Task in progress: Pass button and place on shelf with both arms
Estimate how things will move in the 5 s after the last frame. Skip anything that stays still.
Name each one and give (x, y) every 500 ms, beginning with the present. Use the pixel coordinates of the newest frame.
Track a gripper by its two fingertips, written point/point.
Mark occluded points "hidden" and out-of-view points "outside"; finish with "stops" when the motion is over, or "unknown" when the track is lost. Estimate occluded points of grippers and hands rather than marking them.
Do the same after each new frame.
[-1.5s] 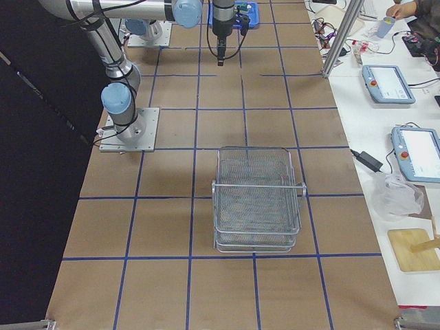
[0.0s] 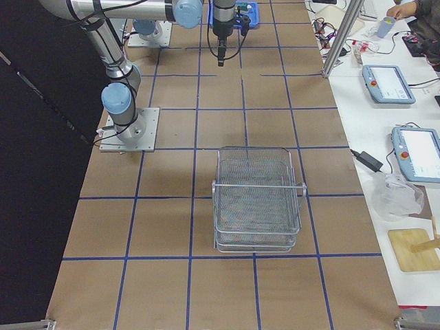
left gripper: (221, 66)/(221, 63) (221, 66)/(221, 63) (221, 66)/(221, 63) (221, 66)/(221, 63) (221, 66)/(221, 64) (220, 65)/(220, 62) (218, 59)/(216, 56) (218, 54)/(215, 50) (223, 50)/(220, 46) (230, 45)/(226, 43) (237, 41)/(231, 40)

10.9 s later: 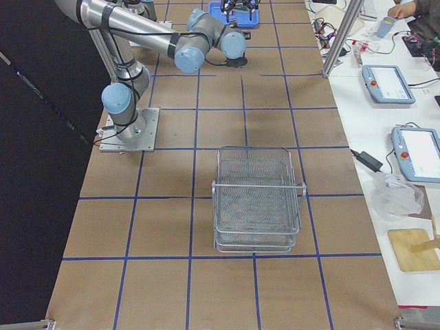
red push button: hidden hidden (225, 64) (229, 75) (235, 97) (241, 118) (246, 134) (250, 142) (254, 151) (256, 155) (256, 155)
left gripper: (238, 34)/(234, 34) (233, 47)/(230, 45) (228, 60)/(227, 57) (229, 78)/(229, 73) (236, 99)/(237, 95) (243, 121)/(244, 116) (249, 137)/(250, 132) (253, 147)/(254, 141) (256, 157)/(258, 150) (257, 146)/(258, 140) (252, 112)/(253, 107)
right gripper: (228, 20)/(251, 19) (233, 17)/(253, 16) (238, 14)/(255, 13) outside outside outside outside outside outside outside outside

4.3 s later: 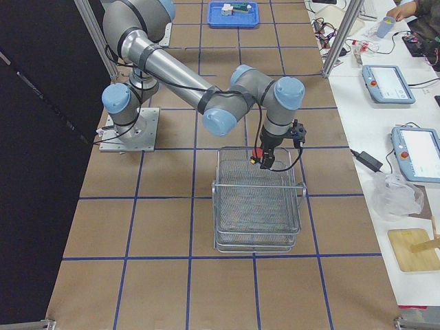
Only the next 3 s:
left gripper: (258, 162)/(260, 155) (254, 128)/(255, 122) (250, 93)/(250, 89) (237, 70)/(237, 67) (224, 63)/(224, 61) (220, 64)/(220, 61) (217, 64)/(217, 61)

